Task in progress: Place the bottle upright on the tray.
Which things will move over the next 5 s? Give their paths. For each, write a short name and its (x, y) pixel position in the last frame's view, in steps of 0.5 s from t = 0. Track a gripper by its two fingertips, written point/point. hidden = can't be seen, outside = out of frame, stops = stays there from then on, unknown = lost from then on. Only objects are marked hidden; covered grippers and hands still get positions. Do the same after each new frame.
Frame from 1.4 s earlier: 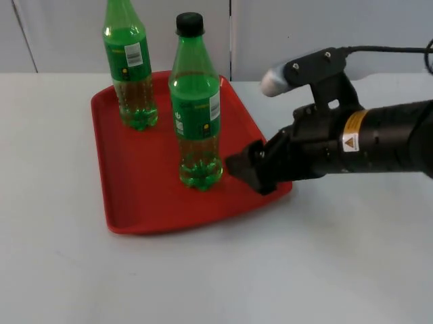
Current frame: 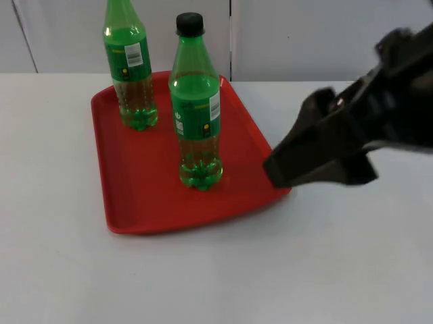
robot's right gripper: (287, 167)/(340, 148) outside outside outside outside outside outside outside outside outside outside

